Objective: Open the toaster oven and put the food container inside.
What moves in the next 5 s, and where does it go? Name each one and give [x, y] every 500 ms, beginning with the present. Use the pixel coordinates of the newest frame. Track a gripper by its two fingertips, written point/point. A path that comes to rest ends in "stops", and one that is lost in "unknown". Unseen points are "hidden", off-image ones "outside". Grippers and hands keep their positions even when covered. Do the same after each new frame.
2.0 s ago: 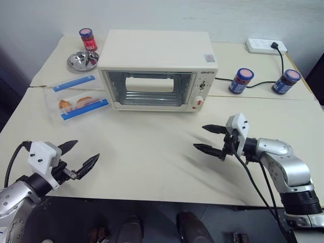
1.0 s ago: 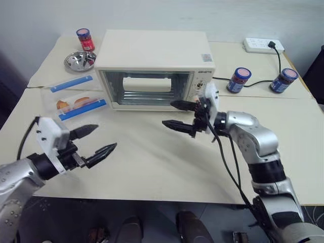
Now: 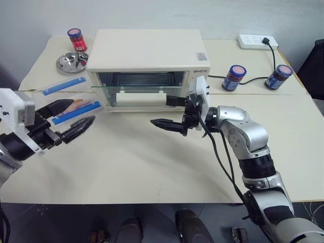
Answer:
glass toaster oven door: [142, 96] [142, 102] [144, 111] [149, 125] [151, 129] stops
clear food container with blue clips: [68, 101] [68, 101] [70, 101] [75, 99] [80, 98] [82, 97] [83, 96] [81, 95] [82, 95] [79, 105] [75, 117]
left gripper: [74, 100]/[95, 116] [79, 81]/[85, 85] [104, 98]/[105, 100] [123, 121]/[124, 123] [128, 126]/[129, 127] [49, 116]/[69, 120] [37, 109]/[40, 112] [49, 93]/[50, 97] [65, 93]/[67, 96] [59, 105]/[60, 108] [49, 118]/[50, 121]
right gripper: [158, 99]/[150, 121] [157, 107]/[149, 129] [169, 116]/[161, 137] [200, 128]/[192, 147] [199, 116]/[196, 141] [185, 111]/[184, 135] [178, 109]/[178, 134] [180, 105]/[178, 133] [182, 104]/[178, 131] [184, 107]/[181, 134] [188, 110]/[185, 136]

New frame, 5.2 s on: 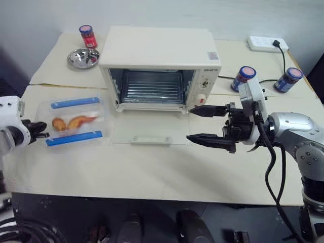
clear food container with blue clips: [73, 121] [84, 120] [94, 111] [140, 114] [150, 112] [150, 112] [150, 112] [148, 100] [148, 85] stops
left gripper: [46, 124]/[46, 126] [54, 122]/[54, 124] [63, 111]/[63, 113] [109, 111]/[110, 114] [122, 103]/[123, 106] [119, 129]/[120, 131] [118, 142]/[119, 144] [122, 114]/[123, 115] [117, 90]/[118, 92] [94, 94]/[98, 106] [71, 102]/[78, 128]
right gripper: [189, 111]/[186, 137] [190, 112]/[186, 136] [190, 112]/[186, 135] [198, 111]/[192, 132] [203, 110]/[195, 131] [192, 133]/[188, 143] [176, 143]/[176, 145] [162, 118]/[162, 119] [161, 93]/[161, 94] [179, 108]/[179, 109] [191, 137]/[190, 139]

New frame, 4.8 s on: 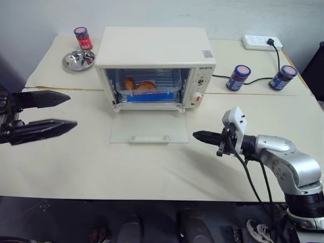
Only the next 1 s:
glass toaster oven door: [149, 127] [151, 127] [153, 94]
left gripper: [70, 97]/[77, 123] [72, 109]/[79, 137] [62, 97]/[73, 124]
right gripper: [193, 133]/[193, 135] [187, 144]/[187, 145] [197, 110]/[196, 112]

